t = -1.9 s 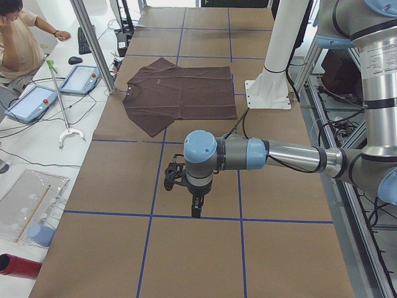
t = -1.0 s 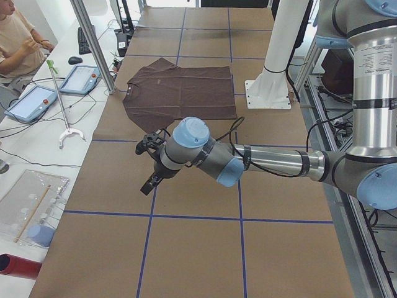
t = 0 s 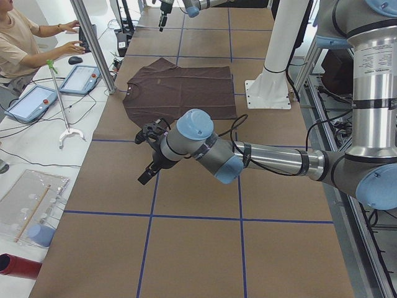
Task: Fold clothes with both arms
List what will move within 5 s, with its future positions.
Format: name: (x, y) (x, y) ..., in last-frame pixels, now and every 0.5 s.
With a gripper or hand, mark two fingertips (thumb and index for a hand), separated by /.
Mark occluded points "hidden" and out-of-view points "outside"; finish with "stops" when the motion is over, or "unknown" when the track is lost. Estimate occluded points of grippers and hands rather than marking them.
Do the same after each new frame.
hand on the left: (79, 43)/(85, 48) (78, 48)/(83, 51) (76, 53)/(82, 55) (77, 54)/(83, 56) (59, 43)/(63, 44) outside outside (9, 55)/(12, 57) outside outside outside
hand on the right: (76, 31)/(81, 25) (63, 40)/(68, 37) (50, 49)/(55, 48) (48, 51)/(53, 50) (49, 49)/(53, 48) (36, 51)/(40, 50) outside outside outside outside (30, 53)/(35, 54)
robot's right gripper: (161, 30)/(160, 26) (158, 49)/(157, 45) (160, 57)/(160, 53) (160, 58)/(160, 54) (160, 59)/(160, 54) (160, 60)/(161, 56) (160, 60)/(161, 56) (161, 60)/(161, 56) (160, 61)/(161, 57) (159, 59)/(159, 58) (157, 63)/(157, 63)

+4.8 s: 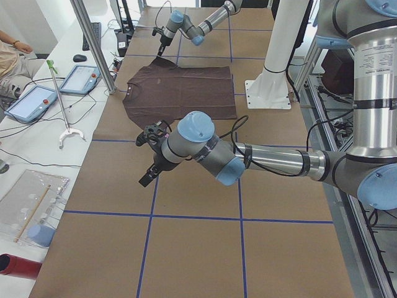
hand on the right: (27, 52)/(32, 52) (33, 56)/(38, 56) (38, 60)/(43, 61) stops
robot's left gripper: (143, 183)/(158, 166) (143, 183)/(158, 167) (142, 183)/(158, 166) (138, 165)/(153, 149) (143, 137)/(153, 120) (140, 126)/(144, 110) (137, 135)/(139, 123) (147, 138)/(149, 127) (151, 138)/(153, 129) stops
robot's right gripper: (157, 59)/(157, 59) (157, 69)/(157, 69) (157, 74)/(158, 73) (154, 66)/(155, 60) (158, 35)/(157, 30) (163, 28)/(161, 24) stops

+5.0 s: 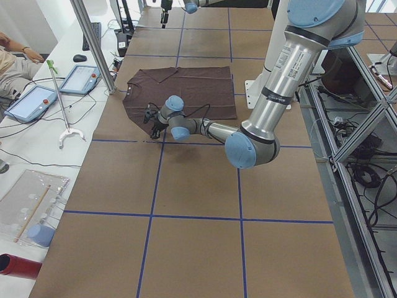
hand on the left: outside (3, 39)/(6, 37) outside outside outside outside outside (4, 57)/(7, 57) (11, 53)/(15, 53) (16, 51)/(21, 50) outside
robot's left gripper: (152, 138)/(153, 130) (152, 132)/(152, 132) (150, 120)/(150, 120) (153, 104)/(153, 104) (153, 101)/(153, 100) (157, 99)/(158, 91) (173, 97)/(176, 85) (203, 102)/(204, 89) (225, 115)/(223, 102) (235, 119)/(233, 110) (235, 119)/(234, 113)
robot's right gripper: (163, 28)/(162, 24) (164, 28)/(162, 24) (163, 28)/(162, 24) (164, 28)/(162, 24) (164, 28)/(162, 24) (164, 30)/(163, 26) (176, 45)/(175, 41) (203, 57)/(203, 53) (212, 58)/(212, 54) stops

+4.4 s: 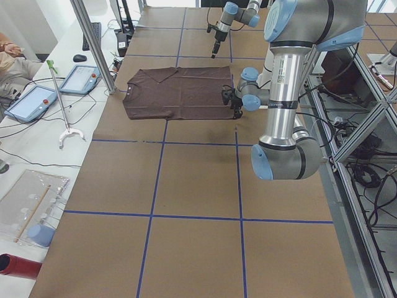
hand on the left: (16, 51)/(21, 50) outside outside outside outside outside outside outside (8, 84)/(11, 88) stops
robot's right gripper: (212, 58)/(213, 54) (212, 58)/(213, 54) (212, 58)/(213, 54) (212, 58)/(213, 54) (212, 58)/(213, 54) (213, 60)/(215, 57) (216, 63)/(217, 59) (222, 66)/(223, 62) (225, 68)/(226, 64) stops

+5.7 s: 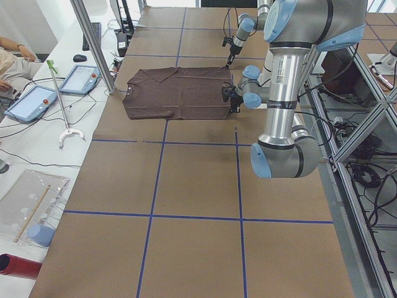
dark brown T-shirt: (179, 94) (185, 93) (191, 91) (193, 91) (186, 92) (182, 93) (178, 94) stops
robot's left gripper: (230, 112)/(230, 112) (236, 97)/(236, 97) (247, 86)/(247, 86) (236, 83)/(236, 83) (208, 83)/(208, 82) (178, 92)/(178, 92) (160, 106)/(160, 106) (153, 113)/(154, 112) (152, 114)/(152, 114) (152, 115)/(153, 110) (167, 116)/(170, 105)
robot's right gripper: (226, 67)/(226, 67) (230, 58)/(230, 58) (241, 44)/(241, 44) (231, 43)/(231, 42) (209, 37)/(209, 37) (187, 41)/(187, 41) (171, 55)/(171, 55) (165, 63)/(165, 63) (164, 64)/(164, 63) (162, 64)/(163, 61) (162, 63)/(164, 55)

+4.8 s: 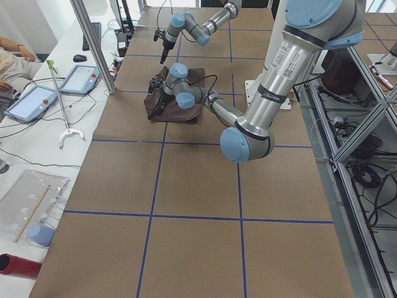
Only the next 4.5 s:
dark brown T-shirt: (176, 96) (176, 96) (176, 96) (176, 96) (176, 96) (172, 101) (167, 107) (163, 112) (159, 113) (154, 114)
robot's left gripper: (157, 115)/(161, 105) (179, 119)/(182, 107) (191, 121)/(192, 114) (193, 122)/(194, 115) (195, 122)/(196, 116) (195, 120)/(195, 119) (173, 131)/(174, 131) (136, 135)/(137, 135) (121, 128)/(121, 127) (125, 127)/(131, 118)
robot's right gripper: (162, 63)/(163, 58) (163, 62)/(164, 54) (163, 62)/(165, 54) (163, 62)/(165, 54) (163, 62)/(165, 54) (163, 62)/(165, 54) (163, 62)/(165, 55) (163, 62)/(165, 55) (166, 62)/(168, 55) (163, 71)/(167, 65)

